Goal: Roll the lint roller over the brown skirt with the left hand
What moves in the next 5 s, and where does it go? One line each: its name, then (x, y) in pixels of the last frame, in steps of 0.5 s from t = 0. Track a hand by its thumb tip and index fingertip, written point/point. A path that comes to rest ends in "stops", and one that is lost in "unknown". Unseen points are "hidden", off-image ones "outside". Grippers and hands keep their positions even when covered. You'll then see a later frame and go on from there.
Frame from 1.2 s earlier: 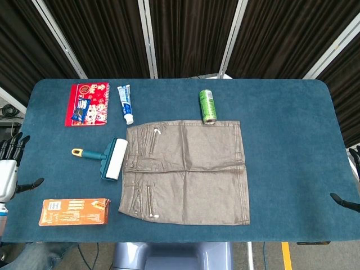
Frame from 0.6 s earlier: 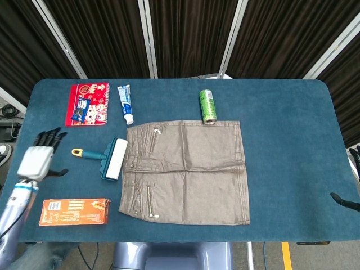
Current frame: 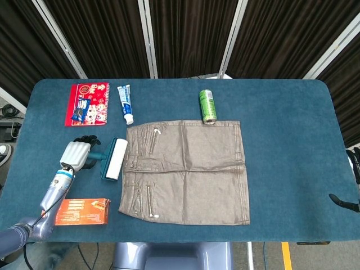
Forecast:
teal and white lint roller: (105, 158) (105, 158) (105, 158) (104, 154) (112, 145) (133, 139) (143, 144) (162, 151) (177, 157) (159, 153) (134, 146)
left robot hand: (95, 161)/(100, 143) (95, 161)/(100, 146) (96, 161)/(100, 149) (95, 156)/(99, 147) (103, 146)/(107, 137) (124, 140)/(128, 130) (138, 146)/(143, 133) (158, 153)/(164, 140) (174, 159)/(180, 146) (156, 155)/(161, 142) (129, 148)/(134, 137)
right robot hand: (329, 195)/(346, 150) (329, 195)/(346, 150) (329, 195)/(346, 150) (329, 195)/(345, 150) (330, 195)/(348, 150) (335, 193)/(355, 149) (338, 192)/(359, 148) (339, 192)/(359, 149) (340, 192)/(359, 150) (339, 193)/(358, 150) (336, 194)/(357, 149)

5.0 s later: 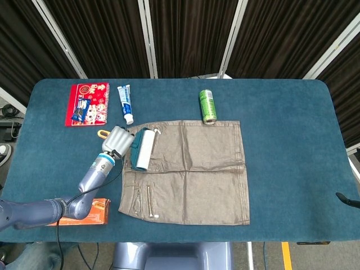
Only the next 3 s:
teal and white lint roller: (134, 146) (145, 148) (174, 157) (162, 154) (130, 149) (103, 147) (99, 150)
left robot hand: (129, 148)/(134, 137) (141, 151)/(146, 139) (170, 160)/(175, 148) (157, 156)/(163, 145) (125, 152)/(129, 141) (95, 152)/(101, 137) (78, 158)/(88, 125)
right robot hand: (336, 194)/(357, 149) (337, 193)/(359, 149) (340, 193)/(359, 150) (340, 194)/(359, 150) (336, 194)/(357, 150) (332, 196)/(351, 151) (329, 197)/(347, 152)

